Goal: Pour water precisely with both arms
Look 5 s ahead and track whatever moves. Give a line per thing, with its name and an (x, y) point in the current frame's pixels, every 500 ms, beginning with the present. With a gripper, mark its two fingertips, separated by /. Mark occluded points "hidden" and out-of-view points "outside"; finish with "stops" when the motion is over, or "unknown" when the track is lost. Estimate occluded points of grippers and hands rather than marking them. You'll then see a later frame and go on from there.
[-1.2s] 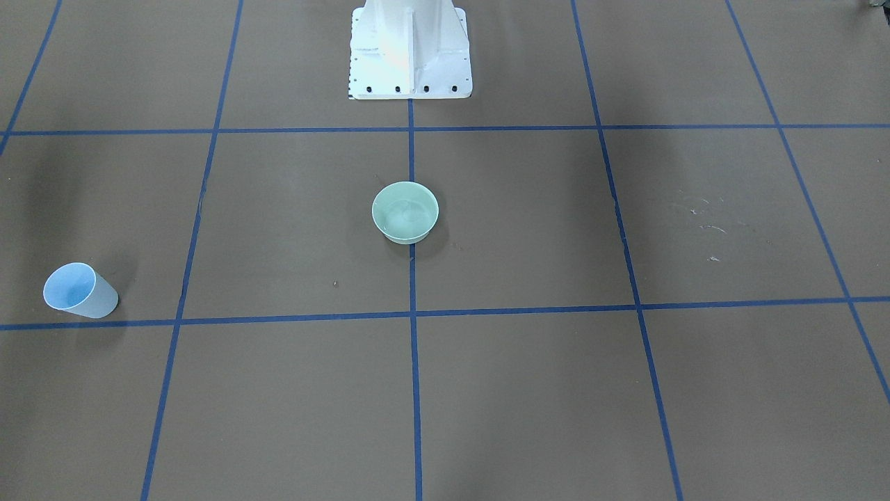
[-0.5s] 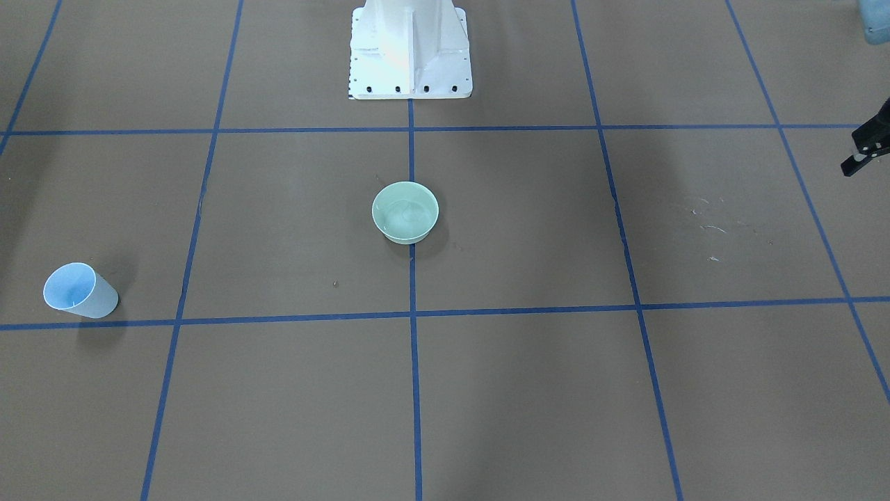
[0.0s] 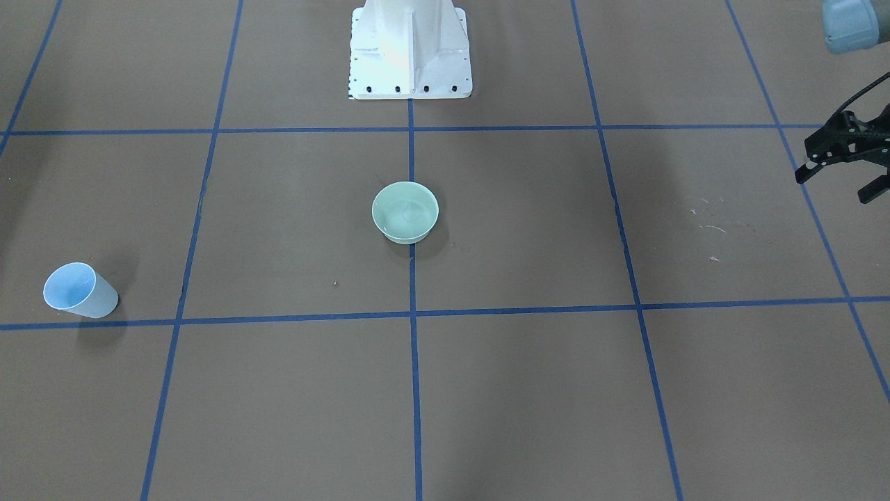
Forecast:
pale green bowl: (405, 213) (405, 213) (405, 213) (405, 213) (405, 213) (404, 214) (424, 214) (461, 214) (498, 214) (611, 211) (670, 211)
robot's left gripper: (806, 207)/(747, 186) (653, 217)/(599, 201) (539, 205)/(489, 198) (472, 202)/(425, 200) (461, 212)/(420, 211) (446, 222)/(427, 221) (429, 217)/(428, 217) (438, 216)/(436, 216) (535, 224)/(533, 223) (651, 225)/(649, 224) (720, 217)/(718, 216)

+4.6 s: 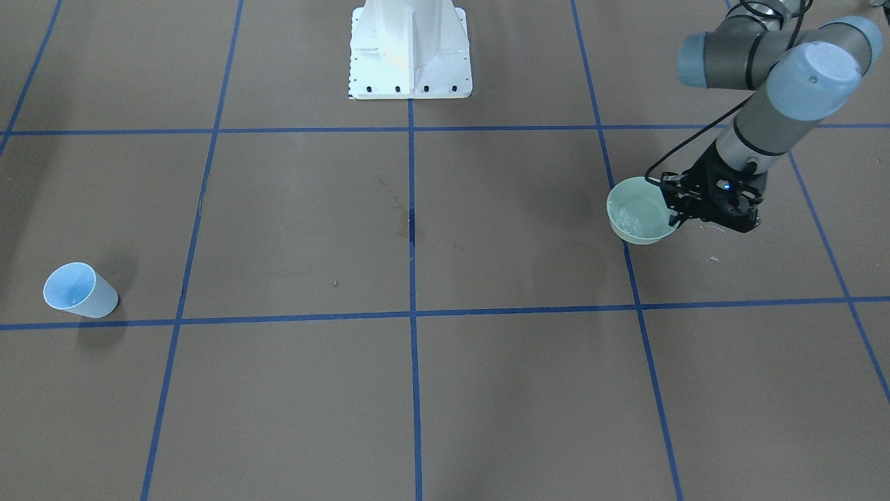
pale green bowl: (642, 210) (678, 211) (701, 215) (702, 223) stops
robot's left gripper: (675, 223)/(673, 223) (725, 219)/(723, 218) (732, 232)/(730, 231) (749, 240)/(730, 230) (830, 250)/(777, 230) outside/(878, 219) outside outside outside stops

